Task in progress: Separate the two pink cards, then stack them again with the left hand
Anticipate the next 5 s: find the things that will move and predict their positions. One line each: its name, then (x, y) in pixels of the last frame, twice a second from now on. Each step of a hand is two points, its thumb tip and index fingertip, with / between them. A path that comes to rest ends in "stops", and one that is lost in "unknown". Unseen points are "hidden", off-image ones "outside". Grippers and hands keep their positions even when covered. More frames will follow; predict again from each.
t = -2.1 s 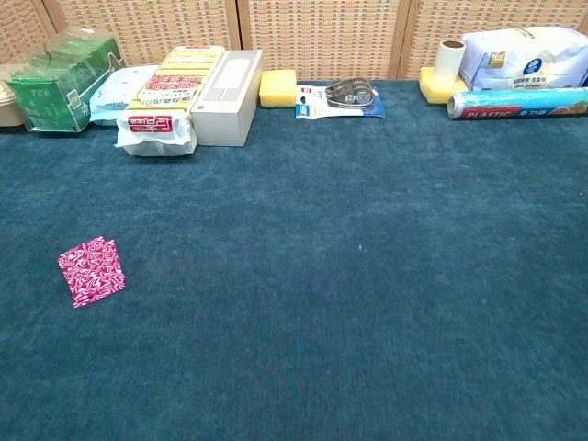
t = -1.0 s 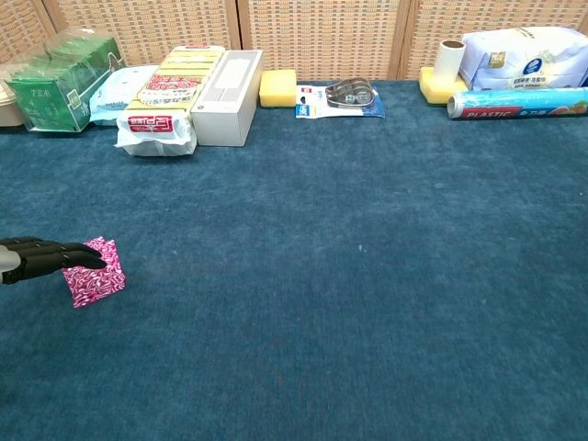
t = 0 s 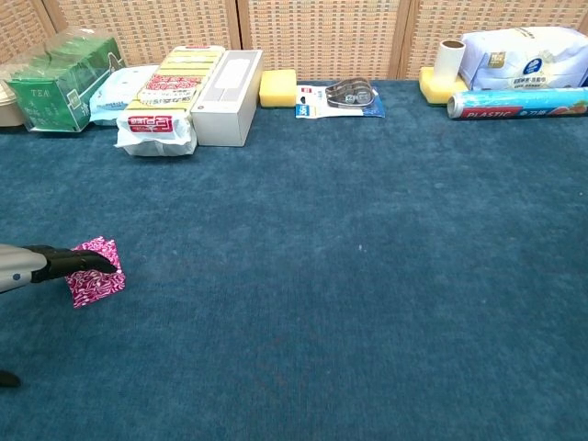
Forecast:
pink patterned card: (92, 268) (98, 267) (126, 271) (129, 271) (136, 270) (171, 271) (201, 276) (210, 277) stops
pink patterned card: (93, 270) (94, 269) (96, 268) (96, 268) (98, 267) (101, 266) (101, 266) (101, 266) (101, 266) (101, 266) (108, 252)
silver and black robot hand: (18, 382)/(117, 270) (38, 387)/(135, 277) (66, 387)/(164, 275) (65, 381)/(164, 269) (55, 392)/(154, 282) (95, 392)/(191, 285) (135, 393)/(232, 287) (101, 378)/(203, 271) (19, 352)/(130, 243) (0, 386)/(100, 278) (9, 364)/(111, 267)

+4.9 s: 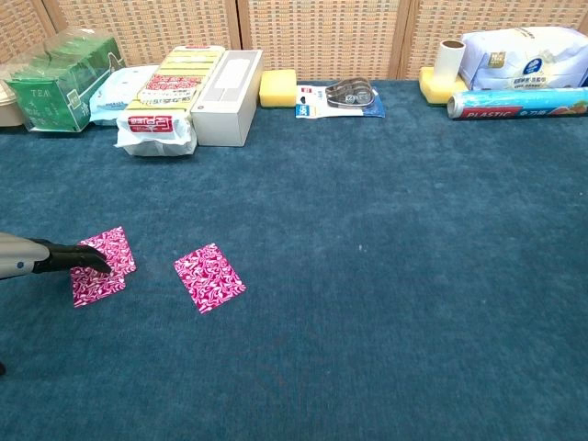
pink patterned card: (107, 256) (112, 235) (109, 222) (107, 222) (107, 221) (110, 213) stops
silver and black robot hand: (5, 370)/(110, 271) (26, 340)/(116, 249) (35, 317)/(116, 231) (29, 307)/(108, 222) (36, 312)/(115, 227) (44, 299)/(119, 218) (58, 279)/(133, 197) (55, 288)/(120, 227) (55, 297)/(113, 252) (64, 288)/(123, 246) (68, 284)/(128, 246)

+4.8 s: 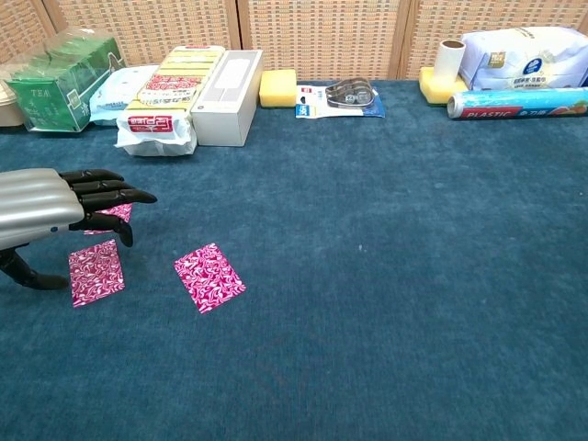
silver and black robot hand: (68, 284)/(129, 245) (68, 283)/(128, 246) (74, 282)/(131, 250) (75, 281)/(128, 253) (69, 281)/(117, 254) (66, 286)/(117, 253) (66, 286)/(127, 247) (66, 287)/(137, 244) (68, 289)/(139, 246) (70, 288)/(123, 258) (69, 287)/(117, 260)

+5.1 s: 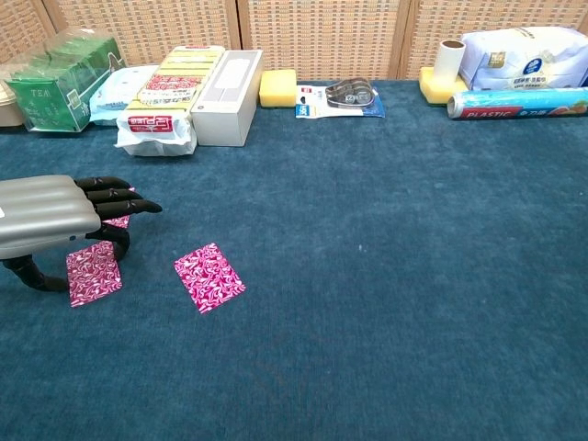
pink patterned card: (94, 273) (113, 257) (144, 255) (189, 271) (204, 274) (207, 277) (206, 275) (203, 282) stops
silver and black robot hand: (69, 287)/(117, 260) (88, 271)/(135, 243) (119, 268)/(166, 239) (162, 284)/(211, 255) (181, 286)/(227, 260) (184, 289)/(229, 263) (184, 287)/(229, 260) (181, 293)/(225, 258) (168, 279)/(243, 227) (96, 211)/(175, 165) (60, 202)/(141, 164)

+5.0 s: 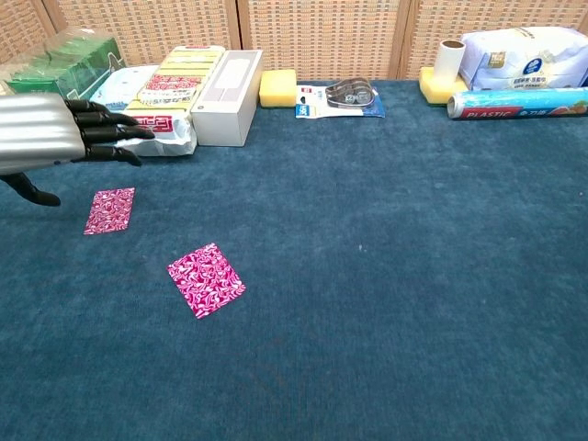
pink patterned card: (110, 211) (110, 211) (110, 211) (110, 212) (107, 213) (110, 210) (133, 210) (159, 228) (173, 250) (181, 266) (198, 273)
silver and black robot hand: (60, 202)/(141, 164) (69, 219)/(152, 192) (74, 224)/(152, 202) (81, 222)/(148, 208) (82, 222)/(135, 210) (87, 218)/(132, 207) (111, 219)/(155, 206) (136, 236)/(183, 221) (147, 258)/(199, 241) (154, 277)/(207, 258) (173, 283)/(223, 266)

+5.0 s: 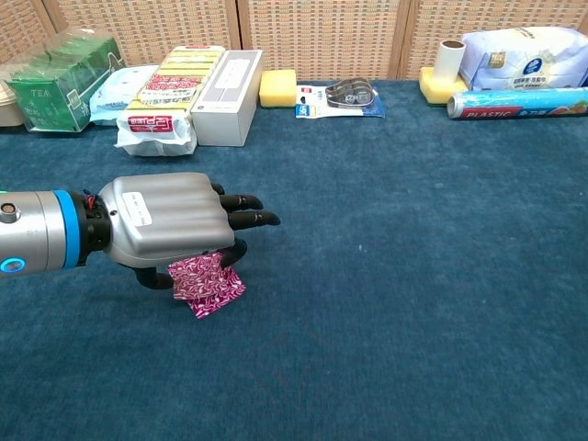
pink patterned card: (198, 273) (200, 278) (199, 277) (198, 272) (209, 268) (209, 268) (209, 268) (209, 268) (209, 268) (209, 268) (213, 272)
silver and black robot hand: (173, 283)/(223, 266) (175, 289)/(225, 269) (180, 291)/(226, 265) (176, 289)/(224, 260) (176, 288)/(243, 252) (155, 262)/(213, 222) (136, 258)/(188, 218) (141, 275)/(195, 234) (141, 275)/(195, 234) (142, 280)/(196, 239) (145, 286)/(200, 245)

